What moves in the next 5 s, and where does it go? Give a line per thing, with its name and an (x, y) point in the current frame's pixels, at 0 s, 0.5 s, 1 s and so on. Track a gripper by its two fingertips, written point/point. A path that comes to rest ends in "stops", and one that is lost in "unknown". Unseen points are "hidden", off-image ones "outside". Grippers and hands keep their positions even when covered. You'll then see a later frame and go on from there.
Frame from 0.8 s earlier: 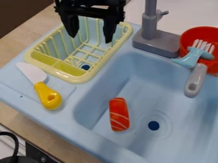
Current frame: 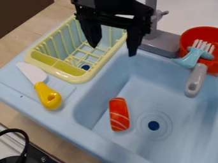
red pot with grey handle: (202, 56) (202, 56) (202, 56) (202, 56) (202, 56) (202, 57) (201, 58) (199, 61) (171, 56) (137, 49) (103, 42)
black robot gripper: (94, 48)/(132, 56) (121, 55)/(167, 69) (151, 70)/(204, 85) (169, 86)/(216, 102) (175, 93)/(217, 108) (180, 97)/(212, 107) (182, 101)/(206, 108) (179, 103)/(202, 110) (149, 99)/(173, 104) (114, 92)/(137, 95) (78, 86)/(101, 86)

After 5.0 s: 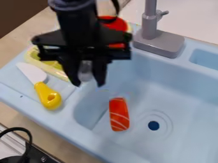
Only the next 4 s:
red pot with grey handle: (103, 42) (87, 35) (87, 33) (87, 42) (90, 40) (90, 47) (90, 50) stops
black robot gripper: (78, 86)/(101, 86) (59, 69)/(79, 71) (59, 64)/(77, 66) (60, 71)/(76, 73) (64, 69)/(80, 71) (59, 69)/(86, 71) (58, 63)/(94, 66) (61, 50)/(98, 54) (67, 46)/(103, 52)

